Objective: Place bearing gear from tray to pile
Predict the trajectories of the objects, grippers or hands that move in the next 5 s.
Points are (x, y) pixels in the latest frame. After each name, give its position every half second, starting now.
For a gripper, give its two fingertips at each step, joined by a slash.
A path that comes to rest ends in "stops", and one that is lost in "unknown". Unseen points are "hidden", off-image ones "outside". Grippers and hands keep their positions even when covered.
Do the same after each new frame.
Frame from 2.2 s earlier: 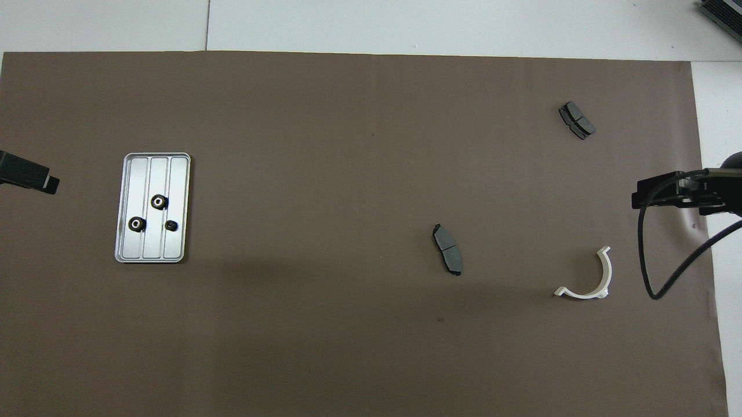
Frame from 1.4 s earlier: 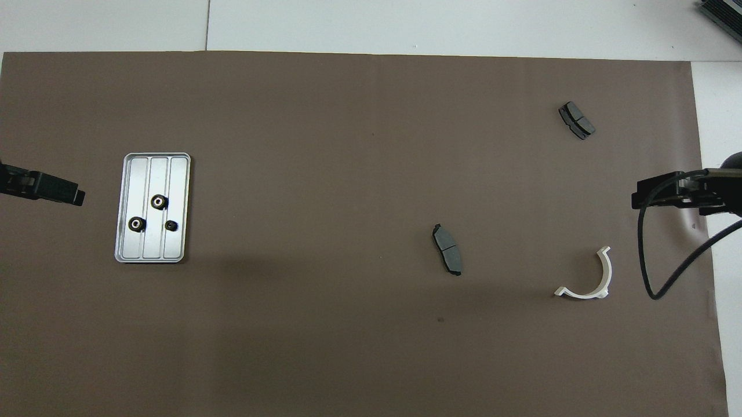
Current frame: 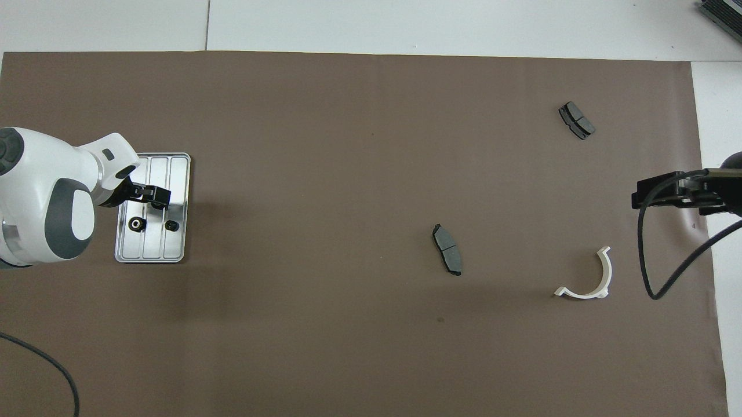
black bearing gear with metal centre: (159, 202) (159, 202) (159, 202) (159, 195) (215, 188) (312, 201) (357, 221) (357, 232) (357, 233) (357, 233) hidden
robot's left gripper: (164, 197)/(126, 193) (167, 199)/(139, 196) (167, 200)/(149, 198) (165, 199)/(150, 197) (205, 181)/(190, 182) (311, 209)/(295, 212) (359, 227)/(342, 231) (349, 203)/(310, 216) (230, 180)/(185, 188) (189, 205)/(149, 212) (179, 219)/(145, 229)
robot's right gripper: (700, 206)/(638, 200) (700, 206)/(638, 200) (700, 206)/(638, 200) (700, 206)/(638, 200) (700, 206)/(638, 200) (700, 206)/(638, 200) (713, 206)/(650, 199) (697, 197)/(635, 191) (525, 187)/(473, 184) (402, 209)/(358, 204) (377, 233)/(337, 232)

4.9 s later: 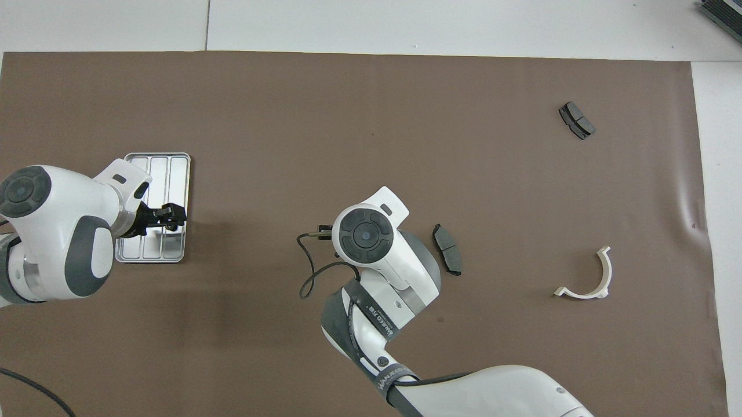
small black bearing gear: (170, 225) (170, 225) (170, 225) (173, 224) (175, 216) (225, 183) (332, 215) (355, 232) stops
robot's left gripper: (179, 218)/(143, 228) (179, 222)/(154, 231) (177, 224)/(159, 231) (180, 223)/(167, 229) (177, 218)/(167, 222) (215, 188)/(205, 192) (321, 218)/(311, 221) (355, 230)/(330, 234) (303, 191)/(262, 202) (182, 186)/(137, 190) (136, 209)/(94, 212)
robot's right gripper: (375, 232)/(334, 231) (378, 237)/(339, 236) (363, 235)/(348, 234) (384, 218)/(369, 216) (502, 176)/(486, 175) (579, 173)/(563, 174) (579, 172)/(565, 174) (589, 162)/(550, 167) (533, 168)/(490, 168) (429, 202)/(385, 202) (374, 234)/(333, 235)

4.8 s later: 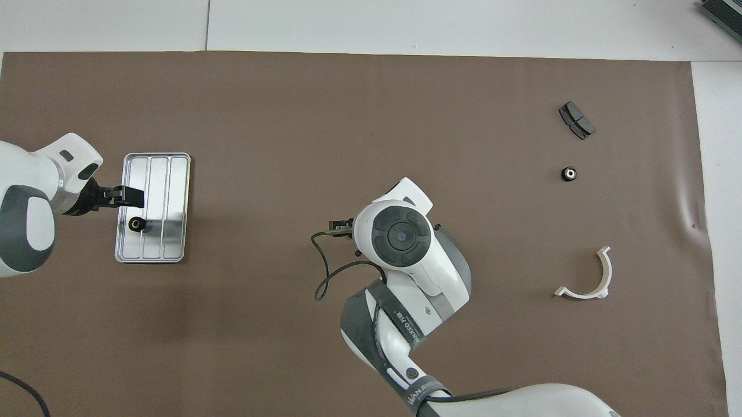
small black bearing gear: (352, 234) hidden hidden hidden hidden hidden hidden hidden (501, 138) stops
black bearing gear with metal centre: (137, 224) (137, 224) (137, 224) (138, 224) (145, 207) (186, 179) (293, 201) (341, 223) (330, 233) stops
robot's left gripper: (139, 200)/(96, 203) (143, 220)/(108, 226) (149, 219)/(118, 229) (147, 222)/(127, 229) (144, 211)/(129, 216) (186, 180)/(170, 186) (288, 202)/(273, 207) (337, 224)/(320, 227) (341, 206)/(299, 215) (227, 151)/(179, 162) (113, 160)/(56, 163)
robot's right gripper: (388, 224)/(345, 225) (373, 238)/(334, 240) (362, 238)/(341, 239) (360, 235)/(340, 236) (357, 234)/(347, 234) (376, 213)/(366, 213) (484, 155)/(474, 154) (516, 133)/(506, 133) (511, 138)/(498, 137) (509, 136)/(469, 136) (410, 182)/(366, 180)

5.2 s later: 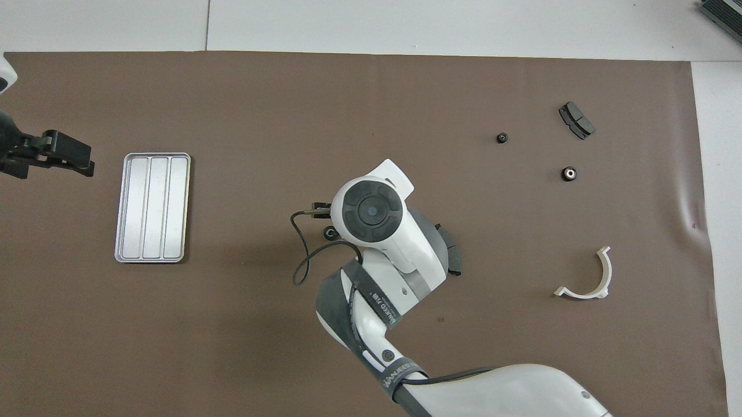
black bearing gear with metal centre: (330, 233) hidden hidden hidden hidden hidden hidden hidden (536, 226) stops
robot's left gripper: (87, 168)/(24, 171) (77, 165)/(9, 164) (81, 144)/(14, 144) (91, 143)/(27, 141) (92, 147)/(28, 146) stops
robot's right gripper: (373, 211)/(330, 209) (351, 230)/(310, 231) (351, 233)/(314, 234) (342, 233)/(327, 233) (350, 223)/(334, 223) (449, 180)/(431, 180) (535, 191)/(519, 193) (553, 217)/(538, 220) (549, 224)/(527, 227) (566, 192)/(524, 195) (624, 162)/(574, 159)

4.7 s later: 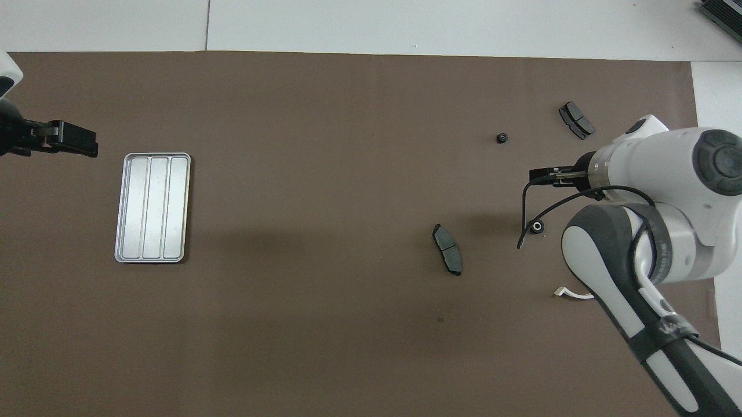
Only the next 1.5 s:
robot's right gripper: (579, 177)/(534, 178) (660, 164)/(607, 159) (735, 204)/(673, 195) (728, 208)/(665, 201)

